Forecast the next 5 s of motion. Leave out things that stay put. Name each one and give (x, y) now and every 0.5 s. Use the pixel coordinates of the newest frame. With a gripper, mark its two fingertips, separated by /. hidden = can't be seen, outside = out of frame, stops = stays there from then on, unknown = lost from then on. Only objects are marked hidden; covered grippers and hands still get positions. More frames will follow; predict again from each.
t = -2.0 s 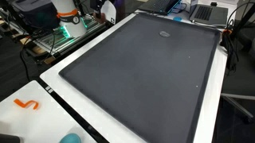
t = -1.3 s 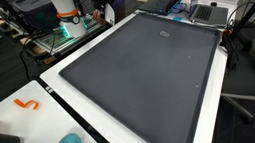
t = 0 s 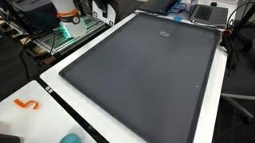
white scraper with markers: (104, 13) (105, 13) (118, 10) (138, 8) (153, 10) (160, 12) (164, 8) (169, 6) (173, 5) (178, 8) (183, 9)
gripper: (105, 17)/(105, 17) (105, 17)/(105, 17) (119, 14)/(120, 14) (139, 12)/(139, 12) (155, 14)/(155, 13) (161, 15)/(161, 15) (165, 12)/(165, 12) (170, 8)/(170, 8) (174, 8)/(174, 8) (179, 11)/(179, 11) (184, 11)/(184, 11)

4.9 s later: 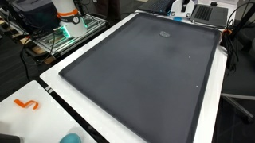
white scraper with markers: (182, 9) (186, 9) (189, 9) (186, 9) (184, 10) (180, 11) (177, 12) (173, 12) (169, 12) (164, 12) (162, 11)
gripper: (184, 11)/(184, 11) (187, 12)/(187, 12) (190, 12)/(190, 12) (187, 13)/(187, 13) (184, 13)/(184, 12) (181, 13)/(181, 13) (178, 14)/(178, 13) (175, 14)/(175, 13) (168, 13)/(168, 13) (165, 13)/(165, 13) (163, 13)/(163, 12)

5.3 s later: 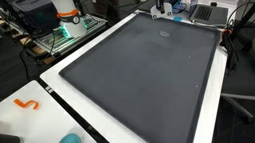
white scraper with markers: (161, 11) (161, 9) (163, 3) (169, 2) (175, 1) (176, 1) (174, 9) (171, 19) (168, 24) (167, 27) (167, 28)
gripper: (163, 13)/(163, 12) (163, 11)/(163, 11) (164, 5)/(164, 5) (171, 4)/(171, 3) (177, 2)/(177, 2) (178, 2)/(178, 2) (176, 11)/(176, 11) (171, 22)/(171, 21) (169, 27)/(169, 27) (169, 28)/(169, 28) (168, 30)/(168, 30)

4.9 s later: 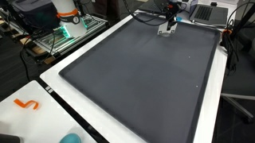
white scraper with markers: (167, 28) (167, 28) (165, 29) (163, 29) (161, 29) (159, 30) (158, 30) (156, 31) (155, 31) (154, 32) (153, 32)
gripper: (168, 30)/(168, 30) (168, 30)/(168, 30) (166, 31)/(166, 31) (164, 32)/(164, 31) (162, 32)/(162, 32) (160, 33)/(159, 32) (158, 33)/(158, 33) (157, 34)/(157, 33) (157, 34)/(157, 34) (156, 34)/(156, 34) (154, 35)/(154, 35)

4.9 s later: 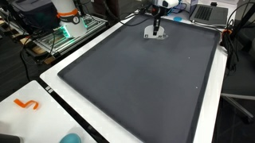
white scraper with markers: (154, 32) (153, 31) (153, 27) (155, 22) (157, 18) (161, 10) (167, 7) (170, 9) (173, 10) (175, 11) (177, 12)
gripper: (155, 35)/(155, 35) (154, 34)/(154, 34) (154, 29)/(154, 29) (156, 25)/(156, 24) (156, 24)/(156, 24) (163, 12)/(163, 12) (169, 9)/(169, 8) (172, 11)/(172, 11) (175, 12)/(175, 12) (176, 13)/(176, 13) (178, 15)/(178, 15)

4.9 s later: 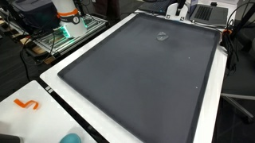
white scraper with markers: (177, 12) (179, 11) (182, 11) (186, 13) (188, 15) (187, 15) (182, 14) (175, 16) (169, 16) (165, 15) (161, 14)
gripper: (178, 15)/(178, 15) (179, 14)/(179, 14) (182, 13)/(182, 13) (186, 17)/(186, 16) (188, 19)/(188, 19) (187, 19)/(187, 18) (182, 18)/(182, 18) (175, 19)/(175, 18) (169, 19)/(169, 19) (165, 18)/(166, 18) (162, 17)/(162, 17)

